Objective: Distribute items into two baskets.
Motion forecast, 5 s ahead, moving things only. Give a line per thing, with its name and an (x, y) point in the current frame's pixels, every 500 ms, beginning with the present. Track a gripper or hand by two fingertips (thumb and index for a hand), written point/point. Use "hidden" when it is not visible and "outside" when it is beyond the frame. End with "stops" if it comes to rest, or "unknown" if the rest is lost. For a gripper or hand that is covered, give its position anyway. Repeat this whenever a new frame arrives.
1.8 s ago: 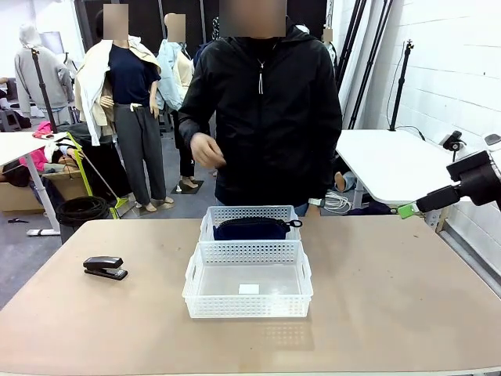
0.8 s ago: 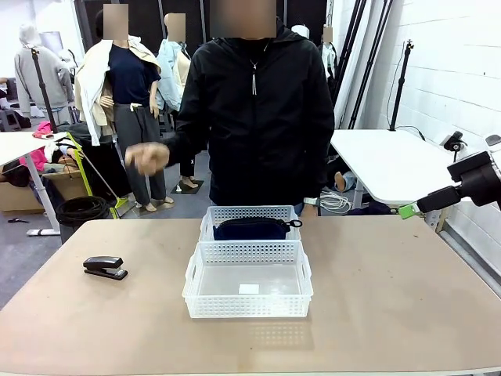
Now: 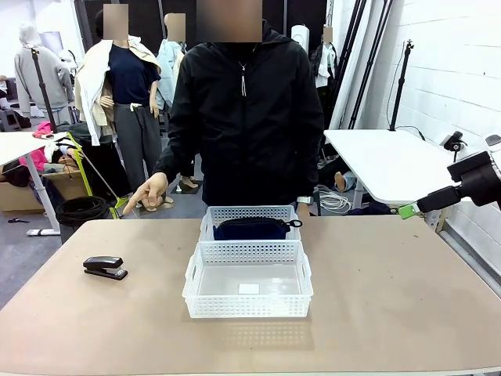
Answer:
hand on the left: (149, 203)/(124, 214) (150, 203)/(124, 214) (152, 202)/(126, 213) (156, 200)/(128, 211) (158, 200)/(131, 210) (160, 200)/(133, 212) (161, 200)/(135, 212) stops
hand on the right: (297, 222)/(301, 231) (296, 223)/(301, 232) (298, 222)/(303, 231) (301, 222)/(306, 231) (305, 223)/(309, 232) stops
robot's left gripper: outside outside outside outside (48, 182)/(41, 180) (77, 205)/(73, 195) (75, 233)/(82, 216) (75, 235)/(88, 216) (81, 241)/(98, 221) (84, 257)/(102, 236) (91, 267)/(109, 246)

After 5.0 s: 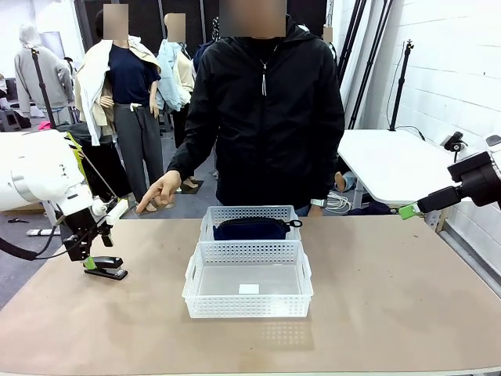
black stapler: (106, 268) (106, 268) (106, 268) (105, 268) (103, 269) (101, 265) (89, 210) (60, 189) (46, 183) stops
hand on the left: (164, 201)/(137, 211) (165, 201)/(138, 212) (165, 201)/(139, 213) (165, 202)/(139, 214) (165, 202)/(139, 214) (170, 201)/(147, 212) (210, 203)/(207, 208) (229, 191)/(225, 195) (237, 187)/(232, 195) (240, 190)/(234, 204) (243, 193)/(238, 210)
hand on the right: (308, 223)/(312, 233) (308, 223)/(312, 233) (308, 223)/(312, 233) (308, 223)/(312, 233) (308, 223)/(312, 233) (306, 223)/(311, 233) (298, 222)/(303, 231) (297, 220)/(301, 229) stops
robot's left gripper: (91, 267)/(109, 246) (94, 275)/(112, 254) (92, 277)/(110, 256) (94, 278)/(109, 260) (99, 274)/(106, 266) (98, 270)/(104, 263) (89, 214)/(91, 208) (60, 190)/(57, 186) (48, 189)/(44, 185) stops

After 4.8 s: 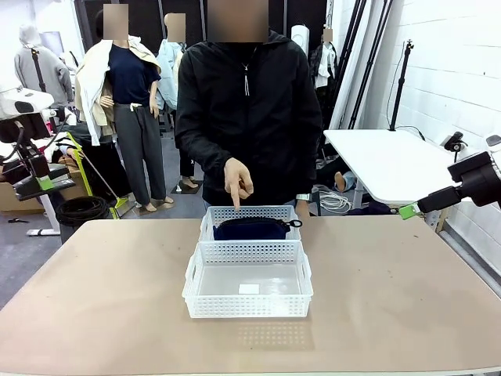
black stapler: (44, 184) (44, 184) (48, 183) (65, 186) (85, 190) (118, 194) (153, 197) (188, 211) (210, 232) (232, 252) (238, 266)
hand on the right: (296, 219)/(301, 228) (295, 219)/(300, 228) (294, 220)/(299, 229) (296, 220)/(300, 230) (297, 221)/(302, 230) (302, 222)/(307, 232) (306, 223)/(311, 233) stops
robot's left gripper: (48, 188)/(44, 183) (48, 188)/(44, 183) (51, 188)/(48, 184) (58, 186)/(55, 182) (86, 196)/(86, 191) (116, 199)/(118, 193) (154, 203)/(157, 197) (189, 218)/(192, 211) (217, 239)/(219, 231) (237, 259)/(238, 250) (239, 278)/(240, 269)

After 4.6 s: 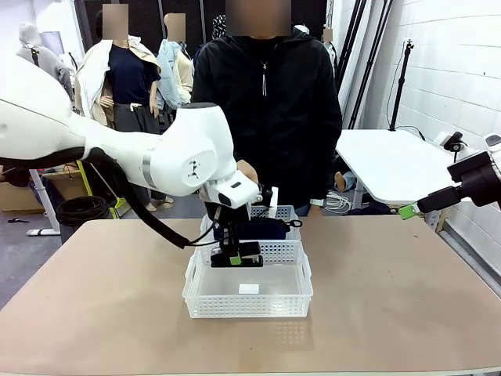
black stapler: (236, 256) (239, 268) (241, 280) (243, 287) stops
robot's left gripper: (237, 264)/(238, 255) (241, 279)/(242, 271) (241, 284)/(242, 276) (240, 288)/(242, 271) (238, 277)/(241, 253) (238, 277)/(241, 254) (238, 276)/(240, 253) (184, 211)/(181, 193) (101, 184)/(82, 175) (53, 194)/(29, 195) (40, 208)/(20, 213)

